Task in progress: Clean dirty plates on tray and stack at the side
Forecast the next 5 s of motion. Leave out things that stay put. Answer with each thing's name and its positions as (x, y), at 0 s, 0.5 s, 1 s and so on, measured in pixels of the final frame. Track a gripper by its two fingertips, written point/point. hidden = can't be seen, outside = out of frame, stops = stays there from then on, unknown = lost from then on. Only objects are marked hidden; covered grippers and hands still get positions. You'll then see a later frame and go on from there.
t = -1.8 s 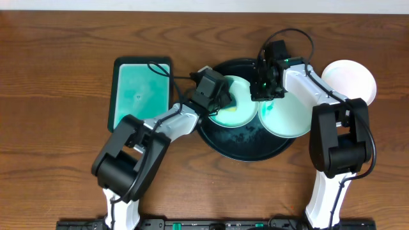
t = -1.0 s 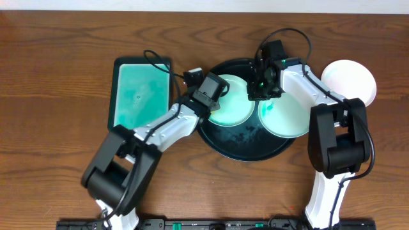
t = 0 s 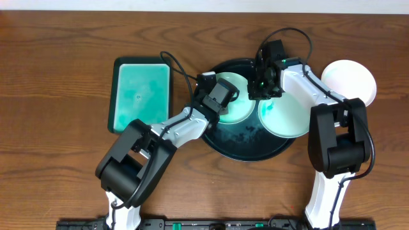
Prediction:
mint green plate: (230, 98) (230, 97) (230, 97) (230, 96) (229, 96) (235, 81) (241, 64) (241, 57) (249, 55) (249, 63) (303, 73)
green and yellow sponge: (222, 102) (221, 96) (220, 90) (216, 89) (205, 82) (167, 83) (131, 92) (123, 96) stops
robot's left gripper: (208, 97)/(210, 97) (227, 81)/(229, 81) (223, 88)/(226, 88) (211, 87)/(213, 87) (196, 80)/(198, 80) (165, 67)/(168, 66) (113, 92)/(116, 91) (108, 94)/(111, 93) stops
robot's right gripper: (254, 95)/(254, 95) (254, 95)/(254, 95) (254, 95)/(254, 95) (254, 94)/(254, 94) (252, 94)/(252, 94) (262, 75)/(262, 75) (262, 48)/(262, 48) (246, 38)/(246, 38) (249, 45)/(249, 45) (261, 57)/(261, 57) (361, 74)/(361, 74)

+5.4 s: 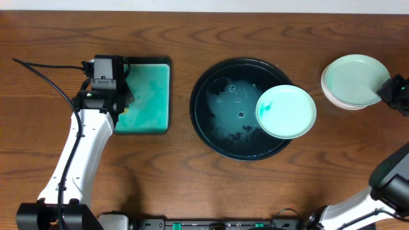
mint green plate: (357, 80) (353, 83) stops
mint green plate: (286, 112) (286, 112) (286, 112) (281, 109) (271, 103) (258, 98) (243, 102) (243, 106) stops
green and yellow sponge: (123, 96) (123, 96) (123, 96) (124, 96) (127, 95) (133, 94) (168, 94) (215, 96) (236, 100) (231, 94) (222, 86)
robot's left gripper: (108, 95)/(111, 94) (108, 95)/(111, 93) (108, 94)/(111, 93) (108, 94)/(111, 93) (108, 94)/(111, 93) (123, 92)/(125, 91) (165, 92)/(167, 91) (214, 93)/(216, 93) (238, 95)/(240, 94) (221, 98)/(223, 97) (223, 84)/(225, 83)
robot's right gripper: (384, 95)/(384, 95) (372, 86)/(395, 106) (330, 94)/(351, 112) (298, 106)/(315, 110) (300, 114)/(300, 114) (282, 99)/(282, 99) (269, 104)/(269, 104) (268, 108)/(268, 108) stops

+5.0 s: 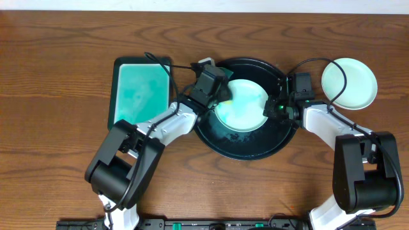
mint green plate: (242, 105) (242, 105) (242, 106) (245, 106) (249, 97) (253, 85) (259, 71) (265, 72) (264, 77) (261, 76) (324, 72)
green and yellow sponge: (222, 86) (225, 93) (220, 97) (188, 84) (166, 87) (147, 94) (136, 98) stops
robot's left gripper: (223, 84)/(225, 83) (232, 97)/(234, 97) (215, 92)/(217, 92) (189, 73)/(191, 73) (138, 92)/(140, 91) (129, 95)/(142, 89) (117, 84)/(140, 72) stops
robot's right gripper: (267, 109)/(267, 109) (267, 109)/(267, 109) (266, 109)/(266, 109) (270, 110)/(270, 110) (281, 80)/(281, 80) (275, 73)/(275, 73) (266, 56)/(266, 56) (268, 48)/(268, 48) (266, 59)/(266, 59) (269, 66)/(269, 66) (359, 77)/(359, 77)

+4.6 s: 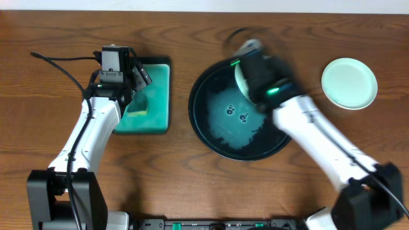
mint green plate: (260, 77) (340, 70) (359, 78) (352, 82) stops
robot's right gripper: (282, 64)/(282, 64) (366, 86)/(366, 86) (379, 98)/(379, 98) (364, 88)/(378, 112) (369, 97)/(393, 122) (321, 132)/(344, 155) (317, 142)/(341, 165) (286, 137)/(318, 133) (287, 132)/(319, 127) (295, 127)/(328, 127) (294, 130)/(327, 131)

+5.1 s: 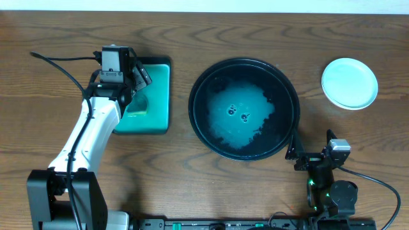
robot's left gripper: (117, 84)/(140, 72) (117, 84)/(140, 72) (117, 98)/(142, 87) (114, 108)/(142, 105) (106, 133)/(135, 129) (109, 136)/(137, 133) (105, 133)/(134, 130) stops

